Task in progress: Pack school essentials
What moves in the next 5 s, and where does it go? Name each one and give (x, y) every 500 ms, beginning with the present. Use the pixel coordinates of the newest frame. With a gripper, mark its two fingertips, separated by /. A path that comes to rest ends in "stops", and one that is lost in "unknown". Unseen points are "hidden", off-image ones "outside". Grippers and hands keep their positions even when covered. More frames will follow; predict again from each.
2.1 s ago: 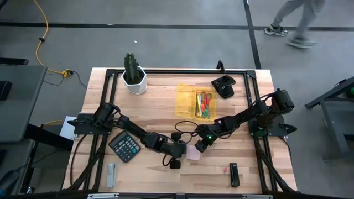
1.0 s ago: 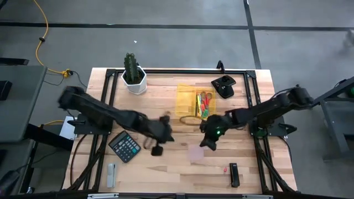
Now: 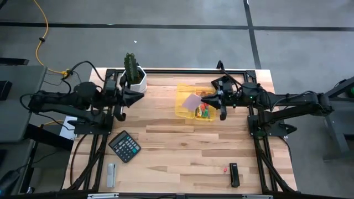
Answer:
pink sticky note pad: (192, 102) (200, 98) (206, 97) stops
robot's right gripper: (201, 100)/(201, 100) (202, 97)/(202, 97) (213, 95)/(213, 95) (211, 93)/(211, 93) (212, 91)/(213, 90) (206, 86)/(208, 82) (205, 96)/(204, 89) (206, 98)/(205, 90) (206, 98)/(205, 91) (206, 98)/(205, 91) (204, 109)/(202, 103)

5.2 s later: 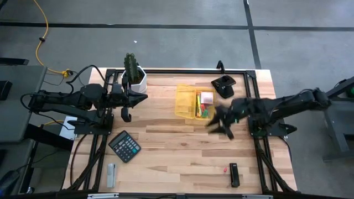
robot's right gripper: (207, 131)/(205, 125) (222, 163)/(219, 157) (227, 173)/(224, 167) (224, 171)/(221, 164) (218, 167)/(215, 161) (223, 175)/(223, 168) (226, 171)/(227, 164) (226, 172)/(226, 165) (226, 170)/(227, 164) (226, 168)/(227, 166) (224, 167)/(224, 166)

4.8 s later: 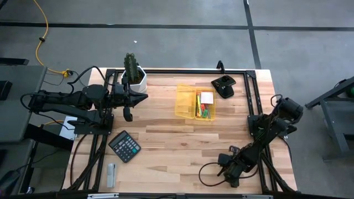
small red eraser cap: hidden hidden hidden (184, 102) hidden hidden hidden (206, 107) stops
robot's right gripper: (227, 168)/(227, 167) (208, 148)/(208, 147) (182, 111)/(182, 111) (183, 103)/(183, 102) (184, 103)/(184, 102) (207, 107)/(207, 106) (209, 109)/(210, 109) (210, 111)/(210, 109) (208, 103)/(210, 98) (208, 100)/(208, 95) (209, 98)/(209, 93)

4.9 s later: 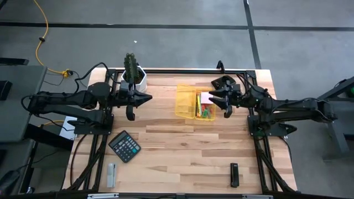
robot's left gripper: (152, 97)/(152, 97) (153, 98)/(153, 98) (154, 103)/(154, 103) (148, 99)/(148, 99) (140, 96)/(140, 96) (139, 99)/(139, 99) (132, 97)/(132, 97) (134, 100)/(134, 100) (137, 103)/(137, 103) (139, 104)/(139, 104) (140, 108)/(140, 108)
robot's right gripper: (208, 98)/(209, 93) (208, 98)/(208, 93) (208, 98)/(208, 93) (208, 96)/(208, 94) (208, 95)/(208, 95) (209, 101)/(209, 101) stops

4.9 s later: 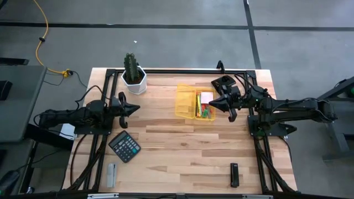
robot's right gripper: (209, 103)/(209, 103) (216, 104)/(216, 104) (228, 111)/(228, 111) (229, 116)/(229, 116) (224, 121)/(224, 121) (223, 118)/(223, 118) stops

